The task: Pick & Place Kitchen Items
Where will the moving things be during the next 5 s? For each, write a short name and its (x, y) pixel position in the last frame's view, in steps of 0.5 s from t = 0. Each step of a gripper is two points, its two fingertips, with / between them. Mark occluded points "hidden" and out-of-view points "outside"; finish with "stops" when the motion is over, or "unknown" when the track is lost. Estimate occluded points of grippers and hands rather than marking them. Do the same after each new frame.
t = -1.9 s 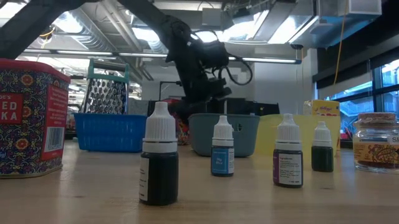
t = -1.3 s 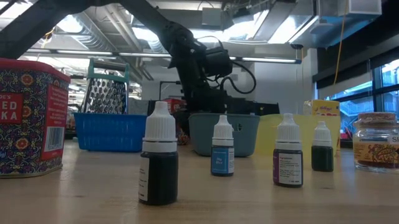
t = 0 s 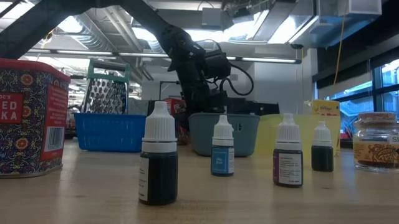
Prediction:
robot's left gripper: (217, 143)/(204, 149) (218, 142)/(203, 149) (218, 142)/(204, 149) (223, 141)/(204, 150) (224, 139)/(203, 147) (233, 131)/(213, 141) (232, 134)/(212, 144) (229, 136)/(208, 145) (227, 136)/(208, 145) (230, 135)/(213, 144) (222, 139)/(205, 147)

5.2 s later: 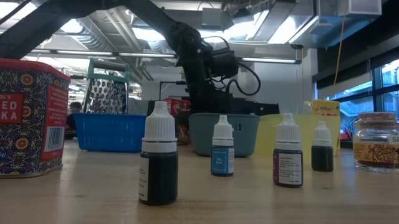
orange taco mix packet: hidden hidden hidden hidden hidden hidden hidden hidden hidden (199, 110) (192, 55)
robot's left gripper: (217, 141)/(198, 149) (213, 146)/(192, 151) (211, 148)/(190, 153) (208, 149)/(191, 153) (207, 150)/(194, 153) (203, 151)/(201, 151) (205, 149)/(204, 150) (209, 139)/(208, 139) (208, 136)/(207, 137) (207, 120)/(206, 120) (198, 58)/(197, 59)

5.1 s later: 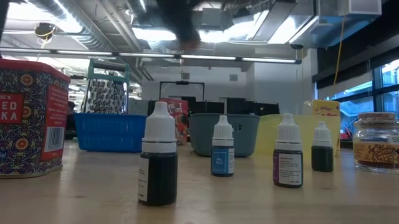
robot's left gripper: (192, 38)/(191, 38) outside outside outside outside outside outside outside outside outside outside

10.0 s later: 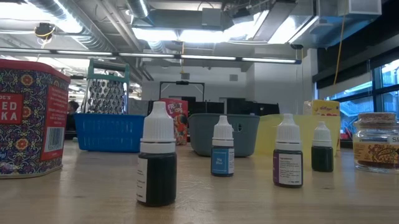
orange taco mix packet: hidden hidden (132, 26) (128, 37) (125, 56) (124, 76) (123, 97) (123, 106) (121, 113) (119, 118) (119, 119)
robot's left gripper: outside outside outside (122, 6)/(122, 6) (123, 47)/(123, 47) (123, 70)/(123, 70) (117, 80)/(117, 80) (117, 87)/(117, 87) (115, 94)/(115, 94) (115, 99)/(115, 99) (113, 101)/(113, 101)

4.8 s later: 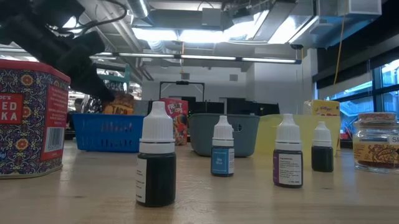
robot's left gripper: (114, 100)/(114, 100) (113, 101)/(114, 100) (116, 91)/(117, 89) (117, 75)/(117, 70) (118, 68)/(117, 61) (127, 35)/(125, 27) outside (133, 7)/outside outside (151, 5)/(151, 3) (150, 12)/(150, 11)

